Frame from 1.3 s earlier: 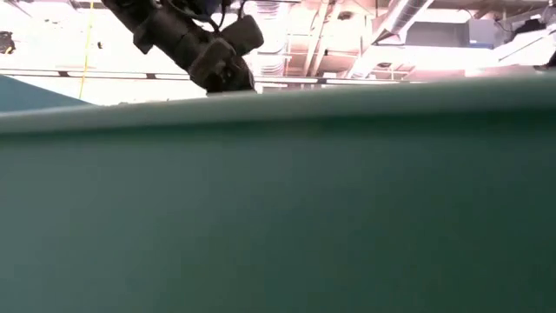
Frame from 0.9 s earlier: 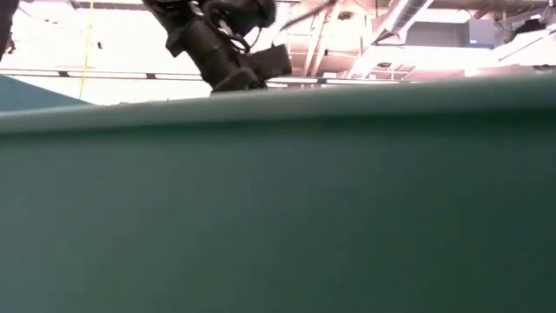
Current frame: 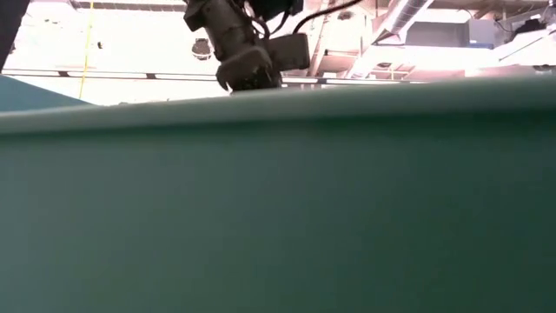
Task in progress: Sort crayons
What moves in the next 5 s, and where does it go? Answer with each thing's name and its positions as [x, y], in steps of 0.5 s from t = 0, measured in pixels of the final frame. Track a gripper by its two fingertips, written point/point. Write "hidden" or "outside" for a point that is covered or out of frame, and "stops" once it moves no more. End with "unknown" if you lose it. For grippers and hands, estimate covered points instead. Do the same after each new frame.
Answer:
robot's left gripper: [290, 147]/[287, 147] [282, 111]/[260, 108] [244, 35]/[191, 23] [229, 26]/[168, 11] [225, 31]/[163, 17] [218, 39]/[156, 26] [161, 67]/[85, 58] [51, 77]/outside [18, 74]/outside [15, 72]/outside [16, 72]/outside
robot's right gripper: outside outside outside outside outside outside outside outside outside outside outside/[287, 3]

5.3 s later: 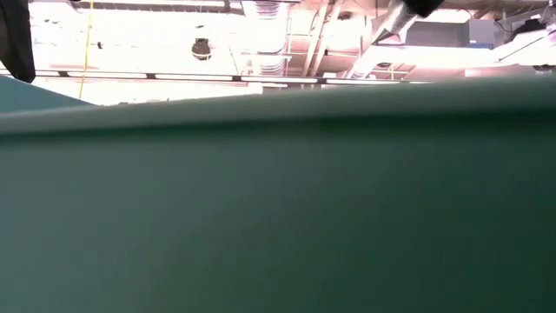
robot's left gripper: [16, 72]/outside [24, 44]/outside [56, 30]/outside [53, 32]/outside [53, 31]/outside [53, 31]/outside [53, 32]/outside [53, 32]/outside [53, 34]/outside [51, 35]/outside [59, 43]/outside
robot's right gripper: outside outside outside outside outside outside outside outside [365, 170]/[365, 170] [302, 140]/[302, 140] [286, 142]/[286, 142]

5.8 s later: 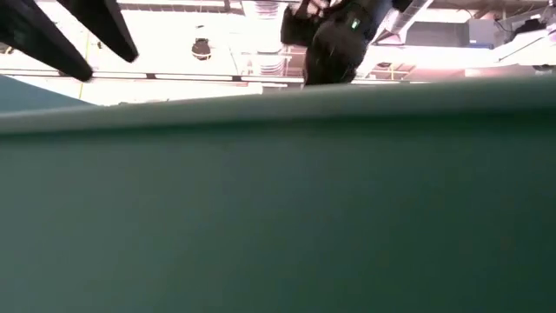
robot's left gripper: [136, 53]/[97, 71] [179, 81]/[166, 92] [170, 124]/[172, 130] [158, 157]/[165, 161] [151, 189]/[159, 193] [156, 191]/[161, 193] [158, 192]/[160, 193] [163, 190]/[163, 190] [180, 161]/[180, 161] [181, 90]/[181, 90] [160, 51]/[159, 50]
robot's right gripper: [292, 133]/[292, 134] [369, 31]/[358, 43] outside outside outside outside outside outside outside outside outside

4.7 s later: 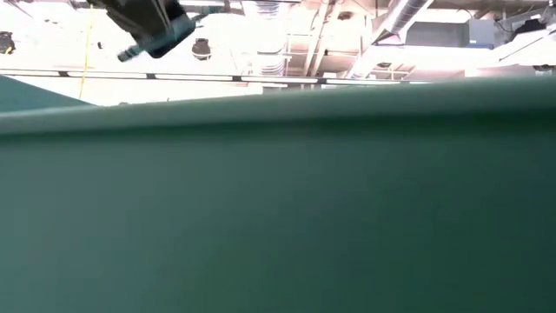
robot's left gripper: [171, 40]/[171, 39] [169, 13]/[167, 11] [137, 131]/[134, 130] [146, 130]/[143, 129] [167, 133]/[164, 132] [175, 130]/[173, 129] [179, 133]/[176, 132] [194, 127]/[192, 126] [281, 20]/[256, 3] [249, 66]/[199, 42] [231, 77]/[178, 54]

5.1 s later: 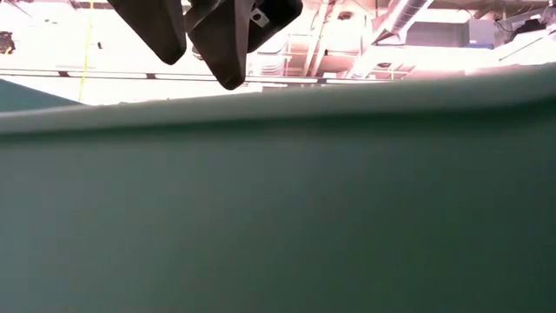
robot's left gripper: [231, 77]/[179, 54] [198, 90]/[140, 69] [190, 96]/[133, 78] [212, 99]/[164, 87] [192, 98]/[137, 86] [168, 104]/[109, 93] [160, 108]/[99, 96] [161, 108]/[101, 97] [169, 108]/[112, 99] stops
robot's right gripper: outside outside outside outside [554, 134]/[554, 134] [540, 159]/[540, 159] [554, 179]/outside [551, 181]/outside outside outside outside

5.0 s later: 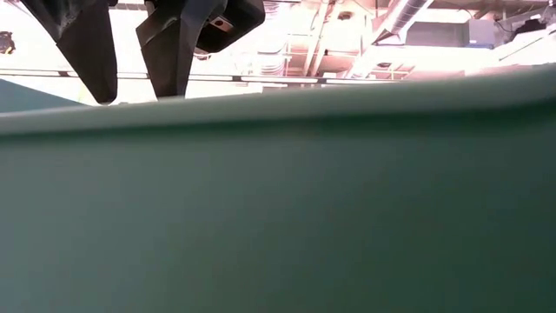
robot's left gripper: [169, 108]/[112, 99] [169, 108]/[112, 99] [169, 108]/[112, 99] [169, 108]/[112, 99] [169, 108]/[112, 99] [176, 110]/[122, 101] [179, 108]/[126, 100] [180, 108]/[126, 99] [191, 105]/[139, 96] [186, 106]/[132, 96] [190, 105]/[138, 95]

